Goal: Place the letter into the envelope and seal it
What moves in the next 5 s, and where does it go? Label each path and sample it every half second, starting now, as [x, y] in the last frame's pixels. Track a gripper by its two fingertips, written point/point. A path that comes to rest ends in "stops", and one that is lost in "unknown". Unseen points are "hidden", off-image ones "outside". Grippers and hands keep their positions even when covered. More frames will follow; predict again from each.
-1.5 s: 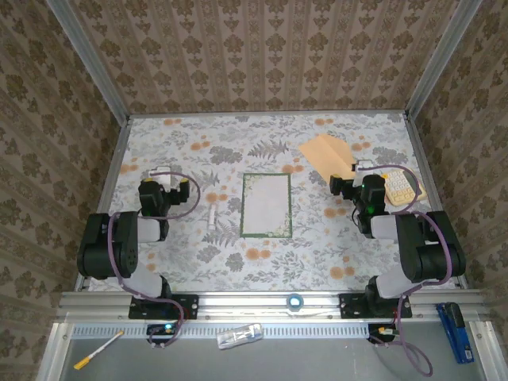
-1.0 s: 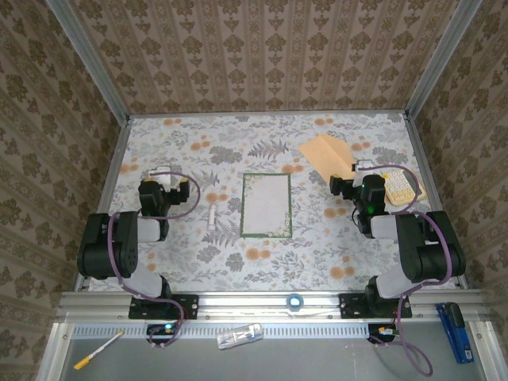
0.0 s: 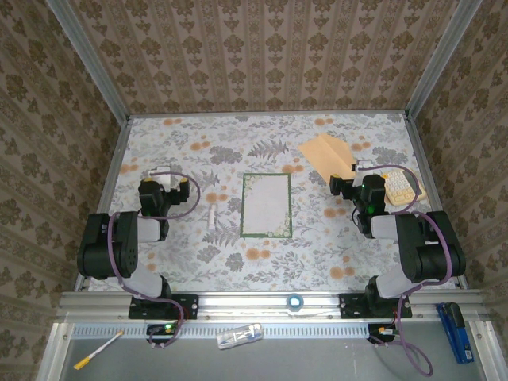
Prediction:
robot's left gripper: [155, 179]/[182, 180] [153, 167]/[181, 169] [146, 136]/[175, 134] [194, 135]/[218, 135] [220, 152]/[242, 152] [227, 157]/[249, 157] [231, 161]/[252, 162] [233, 167]/[255, 167] [236, 168]/[257, 170] [243, 172]/[263, 174] [245, 174]/[265, 178]
robot's right gripper: [337, 175]/[364, 174] [340, 175]/[367, 175] [348, 138]/[378, 141] [295, 156]/[320, 163] [277, 195]/[299, 203] [267, 217]/[289, 224] [267, 221]/[287, 230] [268, 225]/[288, 234] [270, 226]/[291, 234] stops

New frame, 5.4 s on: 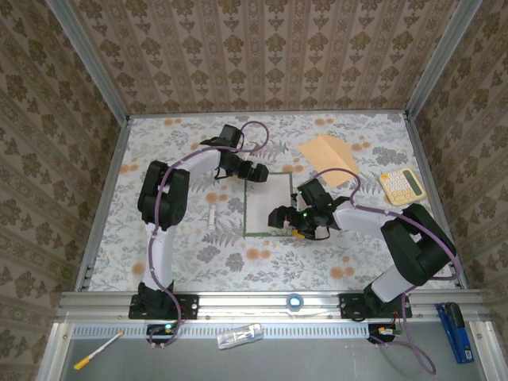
robot's left gripper: [246, 175]/[265, 179] [251, 180]/[269, 184] [252, 184]/[270, 186] [248, 174]/[264, 175] [239, 171]/[258, 173] [238, 164]/[258, 168] [239, 168]/[260, 173] [242, 172]/[263, 177] [245, 174]/[266, 179] [243, 172]/[264, 178] [243, 170]/[264, 176]

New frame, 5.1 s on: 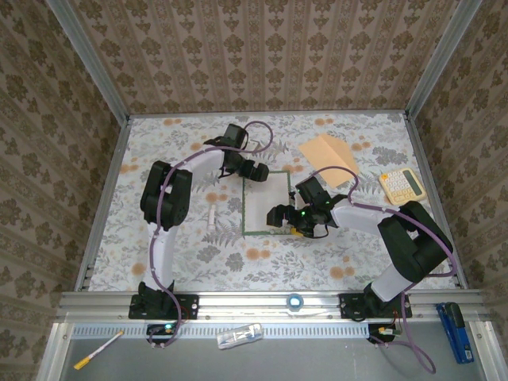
green-bordered letter paper: [267, 202] [267, 202] [267, 200] [268, 202] [267, 200] [267, 200] [269, 200] [268, 200] [267, 194] [274, 189] [276, 191]
robot's left gripper: [243, 171]/[264, 177] [243, 172]/[264, 178] [249, 177]/[268, 183] [254, 184]/[270, 188] [249, 179]/[264, 181] [248, 178]/[260, 179] [248, 177]/[255, 178] [249, 174]/[250, 174] [244, 170]/[245, 171] [255, 170]/[255, 170] [258, 174]/[258, 175]
robot's right gripper: [269, 224]/[291, 231] [269, 224]/[291, 231] [269, 224]/[291, 231] [269, 224]/[291, 231] [269, 224]/[291, 231] [269, 224]/[291, 231] [270, 224]/[292, 231] [272, 224]/[295, 230] [278, 171]/[301, 184] [276, 153]/[296, 171] [278, 155]/[296, 171]

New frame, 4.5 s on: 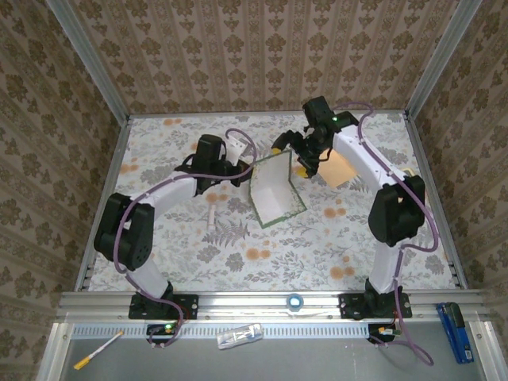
green-bordered letter paper: [274, 189] [275, 191] [277, 193] [279, 194] [280, 196] [283, 194] [286, 193] [275, 178] [260, 157] [256, 148] [255, 145]
robot's left gripper: [254, 170]/[254, 170] [258, 174]/[258, 175] [263, 179]/[264, 180] [265, 181]/[266, 181] [266, 182]/[267, 183] [254, 170]/[267, 184] [224, 153]/[244, 163] [230, 150]/[248, 156] [229, 142]/[244, 145] [235, 142]/[248, 142] [238, 138]/[248, 138]
robot's right gripper: [276, 153]/[296, 172] [278, 154]/[296, 170] [279, 158]/[296, 172] [280, 164]/[292, 173] [284, 168]/[288, 171] [286, 175]/[286, 176] [284, 174]/[285, 175] [274, 158]/[274, 158] [264, 143]/[265, 144] [261, 136]/[261, 136] [260, 130]/[260, 131]

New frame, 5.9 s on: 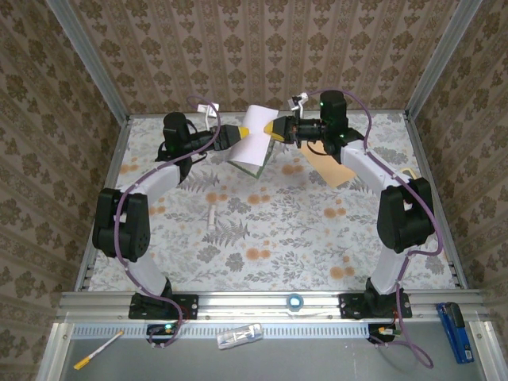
green-bordered letter paper: [255, 141] [253, 143] [252, 144] [253, 145] [249, 141] [244, 128] [248, 124] [245, 119] [241, 114] stops
robot's left gripper: [243, 132]/[248, 132] [243, 132]/[246, 131] [242, 132]/[245, 131] [243, 133]/[244, 133] [240, 131]/[240, 131] [229, 116]/[229, 116] [236, 113]/[236, 113] [228, 107]/[228, 107] stops
robot's right gripper: [265, 130]/[265, 130] [267, 139]/[267, 140] [268, 141]/[268, 142] [269, 143]/[269, 143] [269, 139]/[275, 149] [280, 135]/[287, 147] [269, 137]/[275, 148] [260, 137]/[263, 151] [253, 127]/[252, 142] [250, 123]/[247, 138] [250, 122]/[247, 134]

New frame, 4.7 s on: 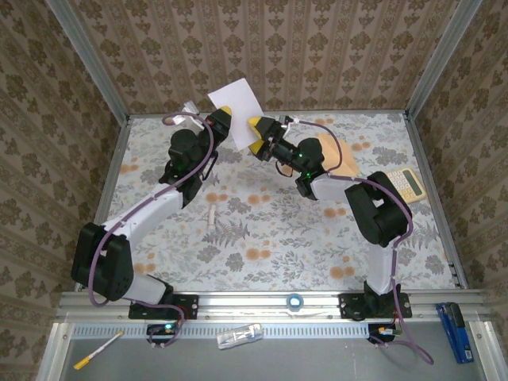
green-bordered letter paper: [240, 114] [240, 116] [236, 114] [235, 115] [237, 118] [241, 120] [250, 123] [265, 130] [270, 136] [267, 141] [265, 139]
robot's left gripper: [227, 109]/[227, 109] [227, 111]/[227, 111] [222, 110]/[222, 109] [223, 112]/[223, 112] [224, 113]/[224, 113] [224, 115]/[225, 113] [212, 127]/[225, 115] [178, 111]/[200, 104] [230, 126]/[241, 129] [243, 135]/[253, 139] [248, 140]/[258, 143]
robot's right gripper: [250, 121]/[246, 136] [251, 124]/[248, 134] [252, 127]/[250, 137] [253, 126]/[251, 135] [254, 127]/[253, 131] [255, 127]/[255, 127] [261, 123]/[261, 124] [277, 126]/[277, 126] [280, 140]/[280, 140] [276, 138]/[276, 138] [268, 135]/[269, 136]

